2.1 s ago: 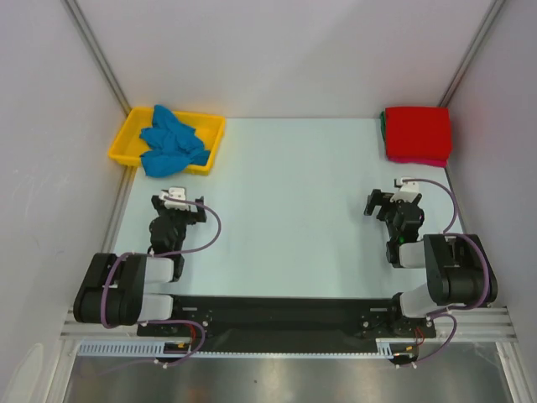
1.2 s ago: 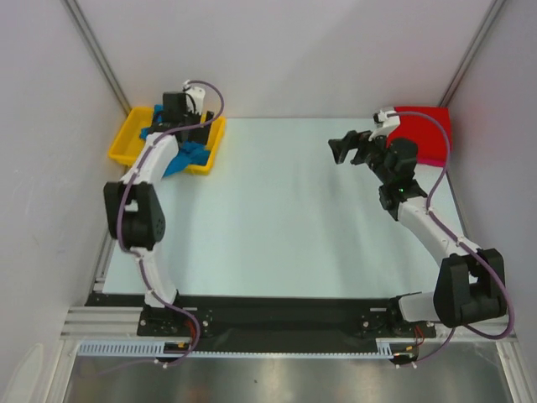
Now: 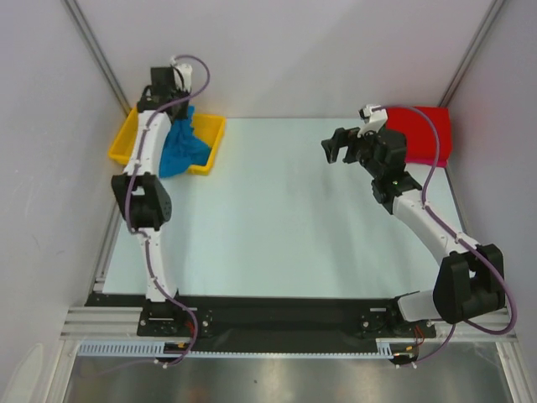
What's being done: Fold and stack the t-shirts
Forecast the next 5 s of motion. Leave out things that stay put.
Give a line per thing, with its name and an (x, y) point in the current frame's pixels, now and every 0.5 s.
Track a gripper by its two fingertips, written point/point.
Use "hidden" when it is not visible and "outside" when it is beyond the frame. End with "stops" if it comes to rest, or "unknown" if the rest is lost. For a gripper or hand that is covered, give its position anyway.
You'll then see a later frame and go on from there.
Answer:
blue t-shirt: (178, 146) (240, 166) (303, 248) (296, 247) (295, 245) (278, 222) (258, 195) (274, 211) (270, 214) (270, 214) (267, 209)
robot's left gripper: (184, 113)/(184, 113) (250, 104)/(250, 104) (261, 168)/(261, 168) (226, 187)/(246, 201) (240, 241)/(251, 257) (239, 195)/(239, 195) (239, 155)/(239, 155) (298, 146)/(314, 155) (233, 175)/(253, 189) (221, 224)/(232, 239) (196, 168)/(196, 168)
robot's right gripper: (323, 142)/(349, 135) (324, 134)/(352, 126) (336, 168)/(362, 164) (319, 240)/(341, 236) (324, 285)/(334, 284) (313, 222)/(313, 222) (278, 195)/(278, 195) (335, 226)/(352, 233) (302, 241)/(319, 238) (305, 242)/(305, 242) (321, 213)/(321, 213)

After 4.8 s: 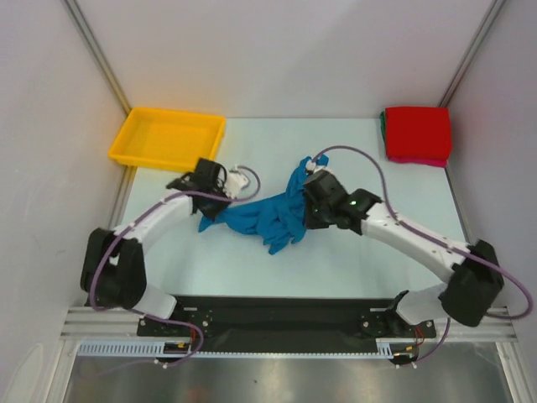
blue t-shirt: (272, 210) (259, 206) (254, 211) (253, 216) (253, 217) (264, 191) (276, 164) (270, 176) (282, 164) (294, 178) (298, 182)
robot's left gripper: (217, 213)/(217, 213) (187, 155)/(187, 155) (219, 161)/(219, 161) (193, 168)/(212, 178) (178, 202)/(197, 212) (188, 202)/(188, 202) (161, 127)/(161, 127) (137, 98)/(137, 98) (166, 108)/(182, 116) (239, 178)/(248, 190) (249, 178)/(255, 190)
robot's right gripper: (306, 222)/(306, 222) (332, 235)/(332, 235) (343, 220)/(356, 227) (313, 234)/(328, 237) (308, 241)/(311, 241) (321, 225)/(321, 225) (384, 141)/(384, 141) (391, 106)/(391, 106) (372, 144)/(372, 144) (362, 175)/(362, 175) (363, 178)/(363, 178)

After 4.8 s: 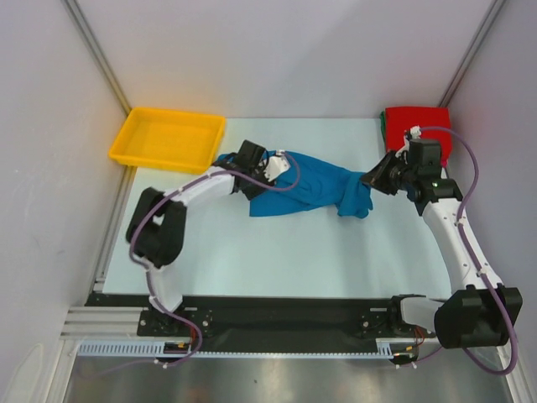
blue t-shirt: (297, 182) (300, 183) (300, 183) (300, 182) (290, 198) (287, 204) (287, 204) (295, 210) (292, 169) (299, 84) (303, 160)
robot's left gripper: (248, 180)/(255, 192) (256, 175)/(260, 187) (255, 180)/(258, 191) (252, 185)/(252, 185) (237, 210)/(237, 210) (220, 233)/(225, 254) (226, 226)/(228, 234) (205, 193)/(205, 193) (204, 98)/(204, 98) (167, 26)/(167, 26) (209, 206)/(209, 206)
robot's right gripper: (362, 179)/(362, 179) (365, 180)/(365, 180) (367, 183)/(367, 183) (368, 183)/(368, 183) (371, 182)/(371, 182) (370, 182)/(370, 182) (370, 183)/(370, 183) (399, 180)/(399, 180) (380, 103)/(380, 103) (438, 5)/(438, 5) (383, 207)/(383, 207)

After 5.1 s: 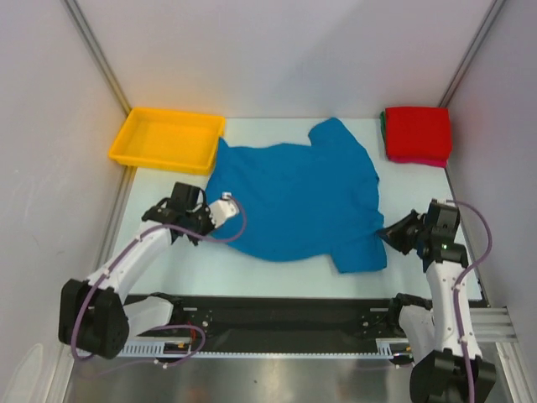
blue t-shirt: (302, 198) (298, 218) (299, 210) (298, 205) (298, 205) (298, 205) (299, 208) (299, 227) stops
robot's left gripper: (208, 233)/(208, 233) (199, 258)/(199, 258) (207, 230)/(207, 230) (204, 219)/(204, 219) (196, 201)/(209, 215) (200, 231)/(208, 249) (205, 242)/(205, 242) (197, 262)/(202, 285) (195, 234)/(205, 252) (202, 249)/(202, 249) (202, 250)/(202, 250)
robot's right gripper: (378, 232)/(378, 232) (377, 248)/(377, 248) (376, 224)/(376, 224) (375, 212)/(375, 212) (381, 200)/(399, 215) (374, 237)/(387, 252) (385, 247)/(385, 247) (384, 264)/(394, 284) (391, 241)/(403, 254) (387, 249)/(387, 249) (383, 246)/(393, 255)

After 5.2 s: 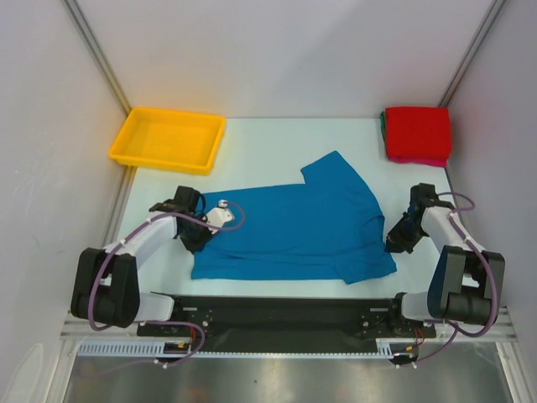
blue t-shirt: (299, 227) (298, 225) (297, 224) (297, 223) (297, 223) (297, 223) (292, 227) (290, 237) (291, 244) stops
robot's left gripper: (202, 249)/(202, 249) (199, 242)/(199, 242) (196, 240)/(196, 241) (178, 196)/(196, 204) (180, 194)/(198, 201) (195, 197)/(200, 199) (200, 194)/(200, 194) (198, 216)/(198, 216) (195, 227)/(195, 227) (191, 202)/(191, 202) (194, 224)/(195, 224)
robot's right gripper: (387, 250)/(388, 250) (393, 234)/(393, 234) (382, 227)/(383, 227) (374, 187)/(389, 195) (353, 179)/(367, 183) (351, 175)/(354, 175) (364, 174)/(364, 174) (377, 229)/(377, 229) (374, 246)/(374, 246) (376, 222)/(376, 222) (379, 248)/(379, 248)

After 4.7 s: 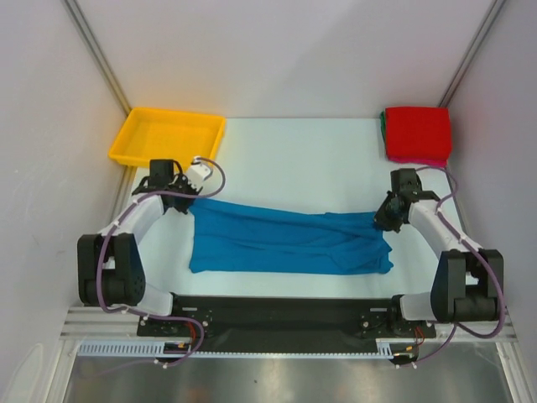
blue t-shirt: (287, 240) (294, 246) (294, 246) (294, 246) (291, 236) (289, 208) (293, 204) (294, 205) (294, 205) (297, 208) (299, 210)
robot's left gripper: (192, 202)/(192, 202) (190, 226)/(200, 237) (205, 210)/(213, 217) (203, 221)/(209, 227) (221, 239)/(225, 249) (243, 248)/(248, 261) (265, 260)/(270, 277) (243, 243)/(253, 266) (230, 226)/(243, 249) (248, 230)/(260, 247) (257, 251)/(267, 267)
robot's right gripper: (377, 226)/(377, 226) (376, 236)/(392, 247) (385, 249)/(387, 250) (379, 262)/(379, 262) (361, 212)/(361, 212) (321, 143)/(321, 143) (318, 138)/(320, 139) (336, 125)/(350, 132) (309, 263)/(321, 268) (318, 270)/(318, 270) (330, 272)/(330, 272)

